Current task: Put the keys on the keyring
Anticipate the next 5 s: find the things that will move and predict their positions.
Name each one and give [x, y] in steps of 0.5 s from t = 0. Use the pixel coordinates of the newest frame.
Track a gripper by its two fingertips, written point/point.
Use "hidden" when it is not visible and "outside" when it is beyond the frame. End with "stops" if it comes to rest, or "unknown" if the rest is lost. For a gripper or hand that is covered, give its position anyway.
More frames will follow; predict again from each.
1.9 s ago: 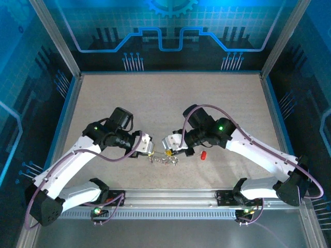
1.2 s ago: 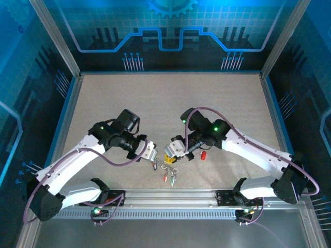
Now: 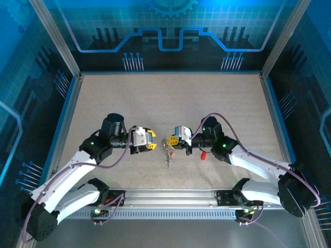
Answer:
robot's left gripper: [155, 136]/[156, 144] [161, 134]/[162, 142] [165, 134]/[165, 140] [166, 135]/[166, 140] [165, 139]/[165, 139] [164, 136]/[164, 137] [164, 138]/[164, 138] [165, 139]/[165, 140] [165, 140]/[165, 141] [164, 138]/[164, 142] [157, 143]/[159, 149]
robot's right gripper: [168, 142]/[168, 142] [168, 137]/[168, 137] [168, 136]/[168, 136] [167, 136]/[167, 136] [167, 137]/[167, 137] [167, 138]/[167, 133] [170, 140]/[170, 134] [169, 141]/[169, 137] [167, 140]/[167, 140] [166, 141]/[166, 141] [165, 141]/[165, 141]

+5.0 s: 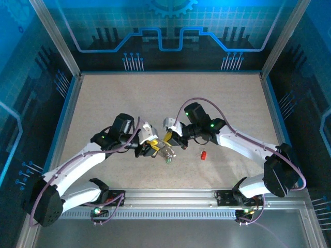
metal keyring with tagged keys: [165, 151] [165, 153] [164, 154] [165, 156] [164, 156] [161, 154] [159, 153] [158, 151] [157, 152] [155, 152] [154, 149]
robot's left gripper: [157, 143]/[159, 149] [160, 141]/[161, 146] [157, 141]/[159, 148] [155, 143]/[157, 149] [157, 143]/[160, 150] [158, 143]/[160, 151] [151, 143]/[153, 151] [148, 145]/[150, 151] [151, 141]/[153, 149] [153, 143]/[155, 152] [144, 135]/[148, 146]
robot's right gripper: [165, 141]/[165, 141] [164, 143]/[164, 143] [164, 144]/[164, 144] [162, 145]/[162, 145] [161, 147]/[161, 147] [159, 147]/[159, 147] [157, 146]/[157, 146] [156, 145]/[156, 145] [155, 144]/[155, 144] stops

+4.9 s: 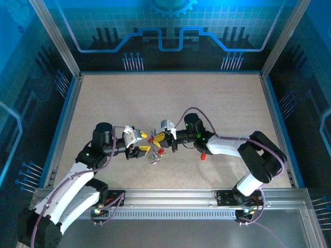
robot's left gripper: [147, 136]/[150, 147] [144, 138]/[146, 143] [150, 140]/[151, 145] [153, 143]/[154, 145] [153, 143]/[153, 144] [153, 142]/[153, 143] [153, 144]/[153, 145] [153, 143]/[153, 144] [154, 142]/[154, 142] [153, 135]/[154, 138] [154, 134]/[154, 138]

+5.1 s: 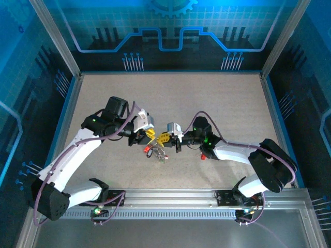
robot's left gripper: [154, 134]/[155, 138] [155, 137]/[156, 141] [156, 139]/[156, 142] [156, 141]/[156, 141] [155, 142]/[155, 142] [156, 141]/[156, 142] [157, 140]/[157, 141] [157, 140]/[157, 141] [153, 131]/[154, 138] [151, 132]/[152, 134] [158, 138]/[158, 140]
robot's right gripper: [157, 140]/[157, 140] [158, 139]/[158, 139] [158, 140]/[158, 140] [159, 143]/[159, 138] [160, 144]/[160, 139] [159, 144]/[159, 139] [159, 143]/[159, 139] [159, 141]/[159, 139] [159, 138]/[159, 138] [158, 133]/[158, 133] [158, 132]/[158, 132]

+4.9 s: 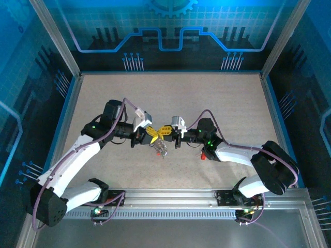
metal keyring with tagged keys: [159, 144] [157, 142] [158, 145] [158, 147] [157, 148] [158, 149] [158, 149] [157, 149] [156, 147] [154, 147] [154, 149]
robot's left gripper: [157, 136]/[158, 138] [151, 134]/[152, 140] [154, 133]/[155, 137] [154, 137]/[155, 137] [155, 138]/[155, 139] [154, 141]/[154, 141] [155, 139]/[155, 140] [151, 134]/[152, 139] [152, 137]/[152, 137] [151, 137]/[151, 138] [150, 140]/[150, 140]
robot's right gripper: [158, 132]/[158, 132] [158, 132]/[158, 132] [158, 134]/[158, 134] [157, 136]/[157, 136] [159, 141]/[159, 136] [159, 142]/[159, 138] [157, 140]/[157, 140] [157, 137]/[157, 137] [157, 137]/[157, 136] [159, 140]/[159, 135] [156, 141]/[157, 136]

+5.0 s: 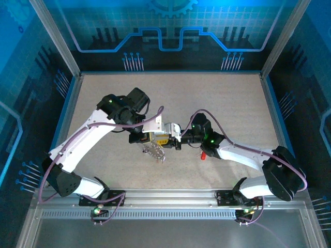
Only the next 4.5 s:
robot's left gripper: [150, 140]/[150, 141] [151, 140]/[151, 141] [152, 138]/[152, 138] [152, 138]/[152, 138] [154, 138]/[154, 139] [148, 135]/[149, 141] [153, 132]/[154, 139] [156, 137]/[156, 143] [156, 141]/[156, 142] [153, 141]/[153, 142]

